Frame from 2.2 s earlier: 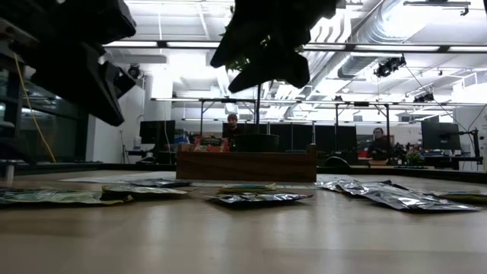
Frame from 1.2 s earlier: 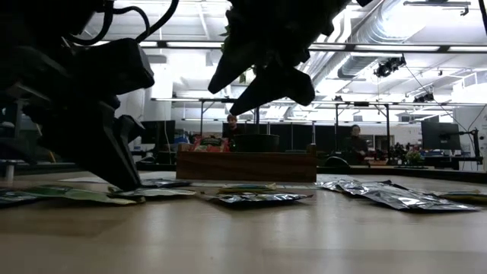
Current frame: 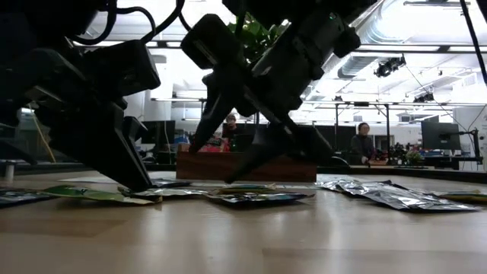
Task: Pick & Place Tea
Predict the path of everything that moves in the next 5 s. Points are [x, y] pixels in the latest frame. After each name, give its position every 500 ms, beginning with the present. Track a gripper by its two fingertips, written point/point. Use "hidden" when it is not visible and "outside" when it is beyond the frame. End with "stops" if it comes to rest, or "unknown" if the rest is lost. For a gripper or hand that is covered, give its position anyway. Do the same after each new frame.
yellow-green tea packet: [163, 192] [162, 192] [161, 192] [161, 192] [156, 192] [210, 117] [232, 95] [245, 90] [249, 100] [247, 128] [251, 145]
yellow-green tea packet: [99, 195] [99, 195] [96, 195] [93, 195] [80, 197] [83, 200] stops
robot's left gripper: [131, 209]/[129, 210] [132, 208]/[130, 209] [133, 208]/[130, 209] [130, 209]/[128, 209] [122, 155]/[119, 155] [129, 110]/[127, 108] [132, 107]/[130, 106] [139, 93]/[139, 92] [134, 76]/[134, 75] stops
robot's right gripper: [192, 157]/[225, 184] [172, 174]/[207, 204] [174, 187]/[197, 206] [190, 202]/[191, 202] [193, 204]/[193, 204] [207, 128]/[207, 128] [258, 41]/[258, 41] [271, 57]/[271, 57] [261, 97]/[261, 97] [259, 124]/[259, 124] [262, 138]/[262, 138]

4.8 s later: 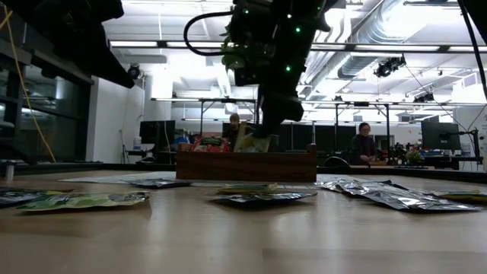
yellow-green tea packet: [252, 142] [250, 149] [249, 155] [249, 157] [250, 160] stops
robot's left gripper: [133, 77]/[133, 76] [133, 77]/[132, 76] [131, 78]/[130, 77] [130, 78]/[129, 77] [126, 96]/[126, 96] [130, 141]/[130, 140] [145, 135]/[145, 128] [138, 146]/[137, 129] [134, 156]/[135, 140] [136, 174]/[143, 157] [146, 171]/[153, 151]
robot's right gripper: [265, 137]/[265, 137] [258, 138]/[258, 137] [259, 136]/[260, 131] [256, 128]/[261, 124] [206, 95]/[212, 101] [195, 113]/[195, 113] [173, 150]/[173, 150] [172, 172]/[172, 172] [176, 188]/[177, 188] stops

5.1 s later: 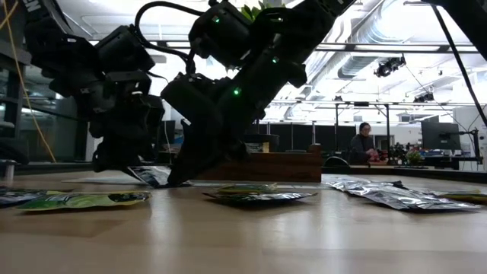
dark patterned tea packet: [158, 177] [160, 176] [162, 170] [172, 127] [175, 110] [181, 95] [186, 88] [188, 87] [190, 86] [195, 94] [211, 107]
robot's left gripper: [147, 171]/[154, 152] [148, 164]/[149, 163] [151, 154]/[151, 154] [159, 109]/[159, 109] [160, 98]/[160, 98] [171, 75]/[171, 75] [171, 76]/[171, 76] [173, 75]/[173, 75] [178, 70]/[178, 70] [179, 71]/[179, 71] [170, 85]/[165, 79]
robot's right gripper: [178, 190]/[178, 190] [178, 191]/[178, 191] [170, 148]/[172, 149] [175, 82]/[181, 90] [184, 64]/[194, 80] [185, 59]/[194, 78] [186, 62]/[192, 74] [184, 62]/[185, 63] [184, 60]/[185, 64] [186, 65]/[186, 65] [207, 91]/[207, 91]

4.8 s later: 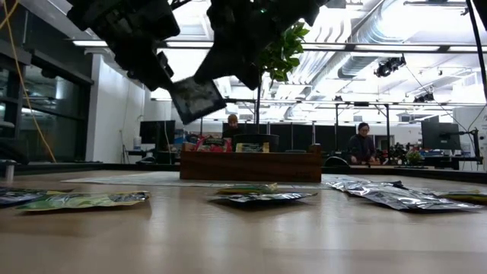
dark patterned tea packet: [197, 98] [233, 120] [283, 110] [283, 113] [280, 123] [288, 141] [292, 145] [292, 150] [289, 153] stops
robot's left gripper: [172, 80]/[171, 78] [155, 96]/[146, 86] [132, 99]/[124, 89] [156, 72]/[148, 58] [169, 64]/[162, 49] [173, 67]/[167, 51] [173, 67]/[167, 52] [173, 67]/[167, 52] [170, 70]/[163, 54] [160, 73]/[149, 55] [123, 75]/[104, 53]
robot's right gripper: [197, 79]/[197, 80] [228, 99]/[228, 99] [278, 91]/[278, 91] [286, 97]/[286, 97] [282, 108]/[282, 108] [288, 124]/[288, 124] [292, 130]/[292, 130] [292, 130]/[293, 131] [290, 122]/[294, 125] [289, 93]/[291, 100] [288, 66]/[291, 77]

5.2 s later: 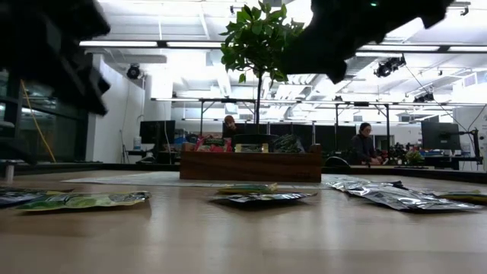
yellow-green tea packet: [84, 201] [84, 201] [84, 201] [84, 201] [86, 202] [92, 203] stops
robot's left gripper: [104, 104]/[81, 86] [105, 130]/[75, 117] [86, 157]/[48, 151] [105, 156]/[88, 153] [94, 163]/[75, 160] [96, 183]/[79, 186] [90, 211]/[76, 222] [87, 219]/[73, 232] [82, 221]/[68, 235] stops
robot's right gripper: [275, 63]/[278, 73] [225, 101]/[232, 110] [229, 114]/[238, 123] [235, 113]/[241, 121] [231, 110]/[237, 118] [228, 105]/[234, 115] [222, 113]/[233, 134] [188, 110]/[204, 135] [179, 113]/[210, 162] [147, 177]/[190, 209] [121, 183]/[168, 218]

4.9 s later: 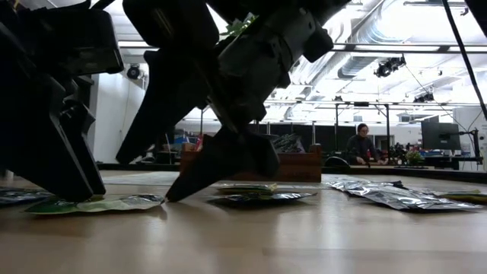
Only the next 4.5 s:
yellow-green tea packet: [95, 204] [94, 203] [94, 202] [94, 202] [92, 202] [105, 200] [156, 155] [214, 98] [247, 103] [253, 107]
robot's left gripper: [81, 222]/[67, 235] [84, 221]/[70, 234] [85, 220]/[72, 233] [87, 219]/[75, 232] [88, 194]/[70, 201] [100, 127]/[86, 125] [96, 95]/[88, 95] [87, 110]/[80, 112] [79, 109]/[75, 105] [94, 84]/[94, 71]
robot's right gripper: [128, 187]/[174, 219] [110, 212]/[161, 245] [112, 214]/[150, 239] [136, 231]/[137, 232] [140, 228]/[140, 228] [147, 222]/[148, 222] [187, 154]/[187, 154] [232, 93]/[232, 93] [257, 95]/[257, 95] [260, 95]/[260, 95]

